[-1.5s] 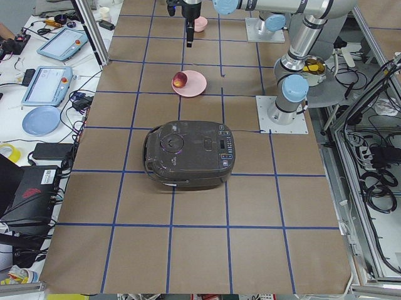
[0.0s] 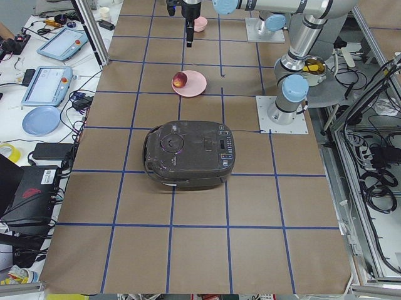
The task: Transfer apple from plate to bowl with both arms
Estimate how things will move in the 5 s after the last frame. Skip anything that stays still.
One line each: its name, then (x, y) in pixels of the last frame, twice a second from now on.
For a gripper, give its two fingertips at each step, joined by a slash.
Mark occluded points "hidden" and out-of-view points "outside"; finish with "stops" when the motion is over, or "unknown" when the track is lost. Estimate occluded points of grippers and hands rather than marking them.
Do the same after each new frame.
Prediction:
small pink bowl: (199, 24) (199, 24) (199, 24) (199, 24) (199, 24) (198, 24) (198, 24) (197, 26) (196, 32) (196, 37) (198, 43)
right gripper: outside outside outside outside (195, 21)/(192, 17) (196, 21)/(193, 18) (196, 22)/(194, 19) (196, 24)/(194, 22) (195, 29)/(193, 27) (195, 35)/(193, 33) (197, 41)/(194, 38)

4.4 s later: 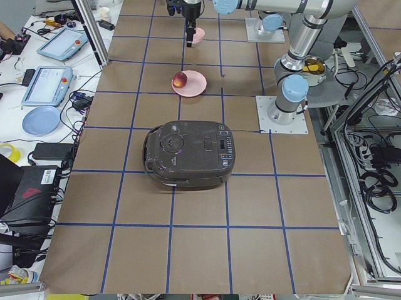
red apple: (180, 80) (180, 80) (180, 80) (180, 80) (180, 80) (180, 80) (180, 80) (180, 80) (180, 80) (184, 64) (188, 46)
small pink bowl: (195, 36) (197, 41) (199, 45) (199, 45) (199, 45) (199, 45) hidden hidden hidden hidden hidden
left gripper: (189, 47)/(189, 44) (189, 47)/(189, 44) (188, 48)/(189, 44) (187, 49)/(187, 46) (183, 60)/(183, 55) (178, 71)/(179, 65) (177, 79)/(177, 72) (176, 82)/(177, 76) (176, 85)/(177, 79) (181, 70)/(182, 64) (187, 52)/(187, 46)
right gripper: (195, 33)/(193, 31) (196, 39)/(194, 36) (197, 41)/(194, 38) (194, 34)/(191, 31) outside outside outside outside outside outside outside

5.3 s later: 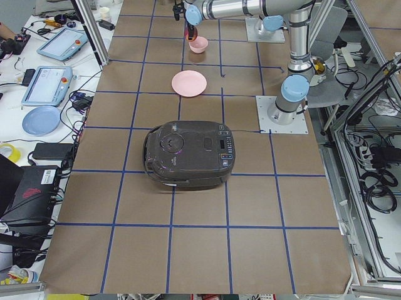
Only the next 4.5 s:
red apple: (191, 34) (194, 37) (198, 40) (198, 42) stops
left gripper: (190, 40)/(191, 34) (194, 42)/(194, 37) (197, 44)/(198, 39) (197, 46)/(198, 41) (196, 48)/(198, 41) (192, 47)/(193, 41) (187, 47)/(189, 41) (181, 48)/(182, 42) (184, 49)/(185, 44) (188, 49)/(188, 45)

